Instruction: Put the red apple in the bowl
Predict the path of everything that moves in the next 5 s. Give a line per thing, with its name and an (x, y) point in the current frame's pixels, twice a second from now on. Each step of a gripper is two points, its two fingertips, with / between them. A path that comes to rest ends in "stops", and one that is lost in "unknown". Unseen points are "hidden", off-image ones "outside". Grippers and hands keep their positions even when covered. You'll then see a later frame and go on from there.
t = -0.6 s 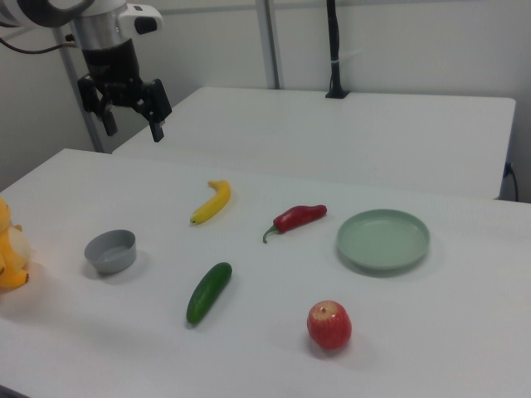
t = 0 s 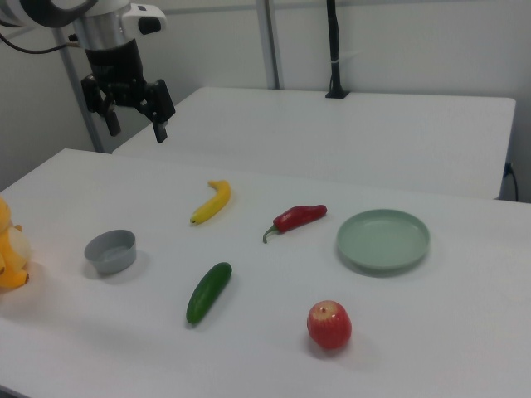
red apple: (329, 325) (329, 325) (329, 325) (329, 325) (329, 325) (329, 325) (329, 325) (329, 325) (328, 325) (315, 312) (276, 271)
gripper: (162, 140)/(119, 135) (175, 143)/(133, 136) (208, 154)/(167, 144) (250, 197)/(208, 182) (313, 242)/(265, 229) (335, 274)/(289, 264) (342, 294)/(298, 284) (347, 310)/(303, 300) (349, 318)/(305, 309) (346, 324)/(309, 316) (341, 309)/(306, 302)

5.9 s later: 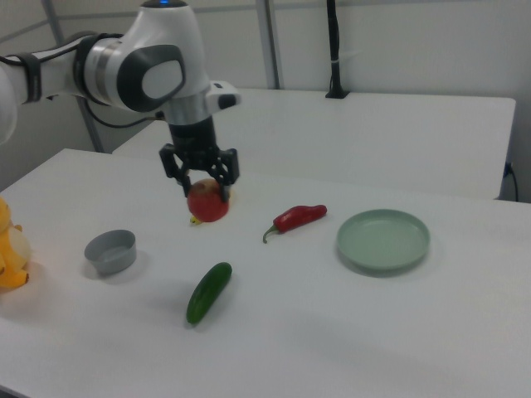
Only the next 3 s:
red apple: (207, 201) (150, 203) (129, 214) (120, 228) (111, 243) (110, 248) (113, 247)
gripper: (227, 200)/(194, 196) (161, 199)/(130, 196) (127, 210)/(99, 205) (115, 228)/(88, 224) (118, 238)/(91, 235) (123, 233)/(90, 229) (123, 175)/(90, 170)

